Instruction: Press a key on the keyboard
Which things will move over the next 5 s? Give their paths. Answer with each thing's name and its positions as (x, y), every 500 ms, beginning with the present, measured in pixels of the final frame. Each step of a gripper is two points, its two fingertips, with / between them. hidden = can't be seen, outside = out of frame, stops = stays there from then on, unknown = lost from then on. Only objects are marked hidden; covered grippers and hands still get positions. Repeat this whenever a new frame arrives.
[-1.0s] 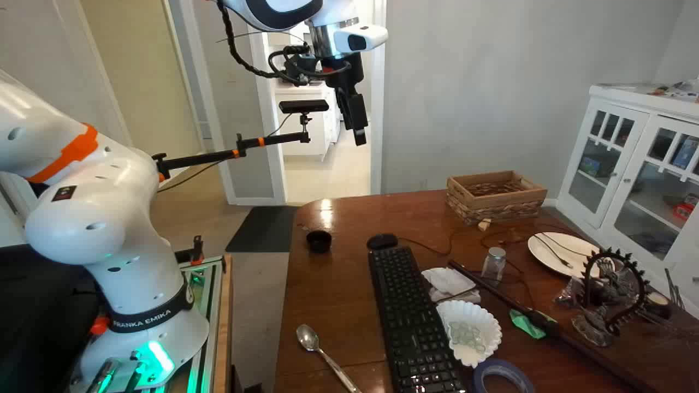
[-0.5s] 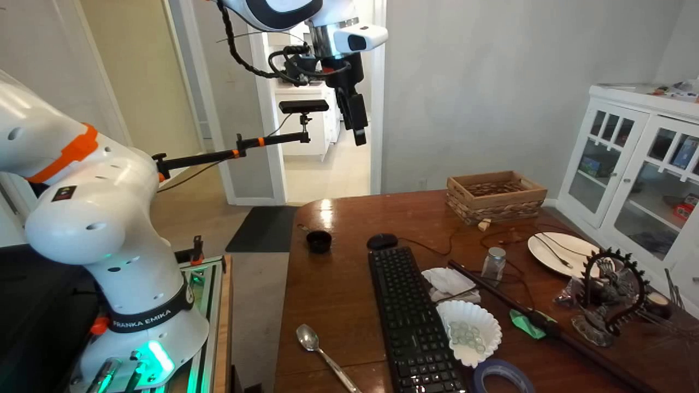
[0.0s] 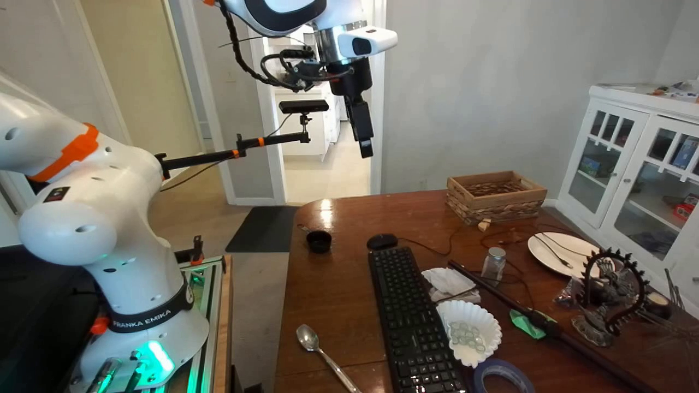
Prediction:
gripper: (368, 157)/(360, 142) (383, 197)/(377, 177) (382, 254)/(380, 241) (383, 277)/(383, 276) (384, 279)/(384, 279) (393, 295)/(393, 295) (397, 325)/(397, 324) (406, 332)/(406, 332) (406, 340)/(406, 339) stops

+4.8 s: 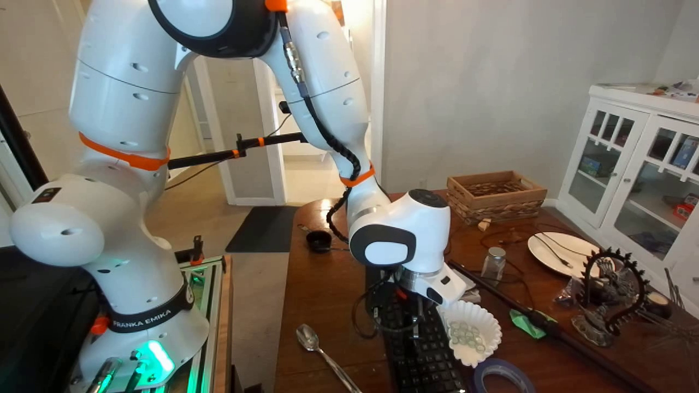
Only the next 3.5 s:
gripper: (408, 342)/(408, 341) (409, 342)/(409, 341) (409, 341)/(409, 341) (409, 341)/(408, 341) (408, 341)/(408, 341) (417, 343)/(417, 342) (402, 307)/(402, 300) (394, 274)/(396, 255)

